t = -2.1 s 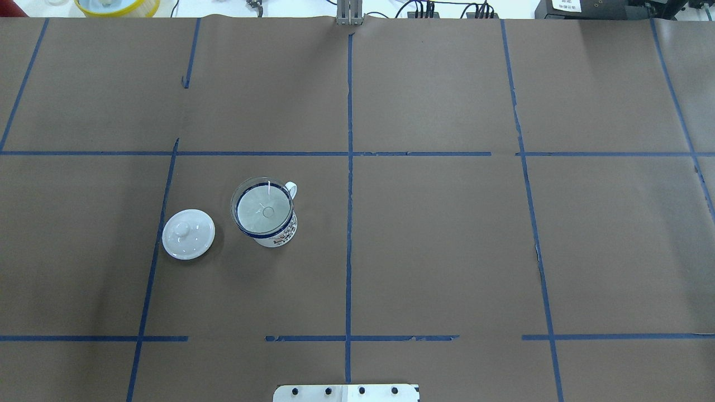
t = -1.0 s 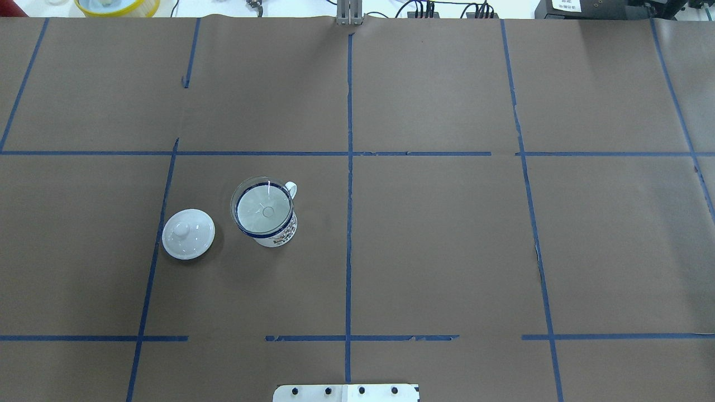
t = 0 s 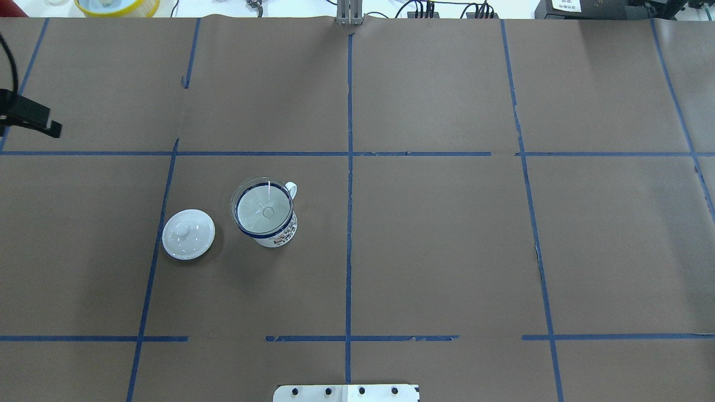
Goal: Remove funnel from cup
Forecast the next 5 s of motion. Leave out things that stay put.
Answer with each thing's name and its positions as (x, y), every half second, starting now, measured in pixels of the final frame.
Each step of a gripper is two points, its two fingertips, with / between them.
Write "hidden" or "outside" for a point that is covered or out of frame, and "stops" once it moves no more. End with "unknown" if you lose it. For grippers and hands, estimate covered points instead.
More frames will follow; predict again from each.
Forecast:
clear glass funnel: (264, 208) (264, 208) (264, 208) (264, 208) (264, 208) (264, 208) (264, 208) (264, 208) (264, 205) (265, 202) (253, 182)
robot's left gripper: (5, 129)/(57, 132) (135, 139)/(189, 141) (174, 154)/(225, 157) (207, 184)/(254, 186) (214, 201)/(257, 204) (224, 203)/(254, 205) (232, 204)/(246, 205) (233, 204)/(244, 205) (237, 204)/(239, 204) (237, 201)/(239, 201) (225, 191)/(227, 191)

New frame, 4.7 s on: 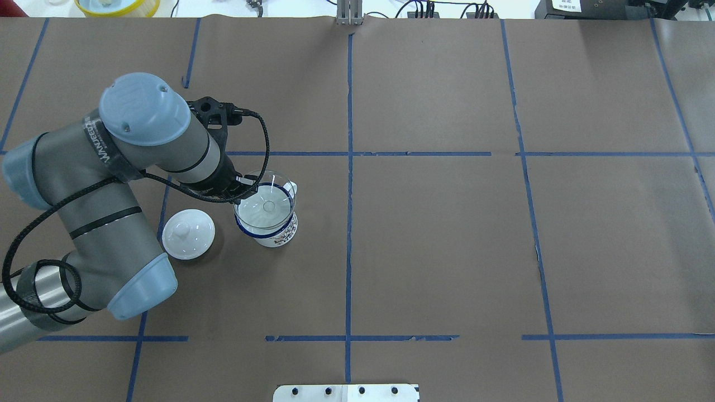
clear glass funnel: (265, 201) (248, 174) (242, 143) (255, 102) (246, 64) (227, 58) (224, 76) (226, 92) (226, 98) stops
robot's left gripper: (236, 199)/(238, 200) (218, 181)/(220, 181) (207, 147)/(209, 147) (227, 105)/(230, 105) (218, 59)/(220, 59) (202, 59)/(204, 59) (198, 76)/(200, 76) (200, 94)/(202, 95) stops

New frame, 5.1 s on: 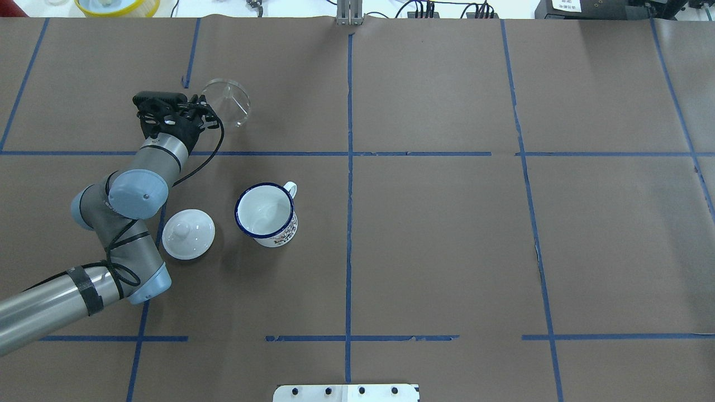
robot's left gripper: (199, 98)/(205, 98) (184, 97)/(216, 100) (184, 90)/(224, 97) (162, 106)/(201, 116) (136, 115)/(176, 127) (124, 137)/(166, 147) (139, 165)/(181, 168) (155, 185)/(197, 184) (169, 207)/(209, 205) (168, 216)/(205, 214) (166, 223)/(198, 222)

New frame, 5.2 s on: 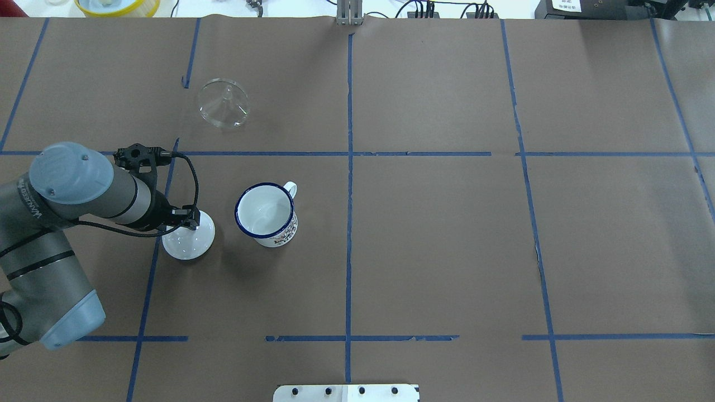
white lid with knob: (189, 234) (189, 234) (189, 234) (189, 234) (190, 233) (191, 230) (180, 214) (194, 203) (227, 207) (246, 211) (263, 214)
robot's left gripper: (166, 226)/(195, 225) (171, 228)/(196, 228) (174, 232)/(195, 232) (174, 233)/(196, 233) (177, 232)/(195, 232) (178, 229)/(194, 229) (162, 215)/(180, 215) (172, 195)/(192, 195) (222, 209)/(241, 208) (244, 217)/(262, 216) (251, 211)/(269, 211)

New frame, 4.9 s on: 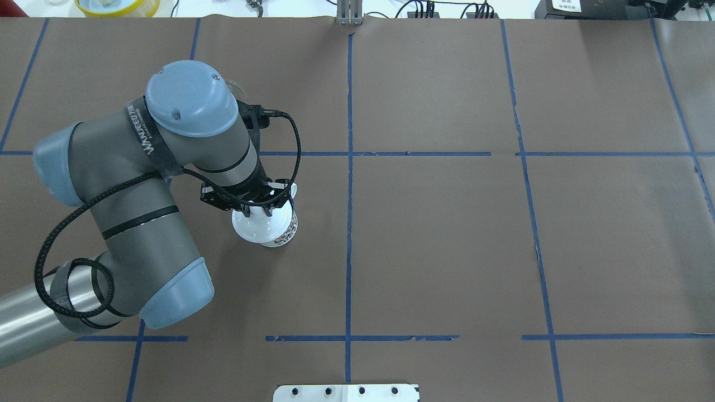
robot's left gripper: (250, 212)/(268, 212) (253, 209)/(271, 208) (253, 208)/(270, 207) (252, 208)/(270, 207) (253, 209)/(270, 208) (253, 208)/(273, 208) (238, 205)/(286, 204) (220, 175)/(269, 179) (151, 108)/(200, 119) (22, 56)/(73, 72) outside

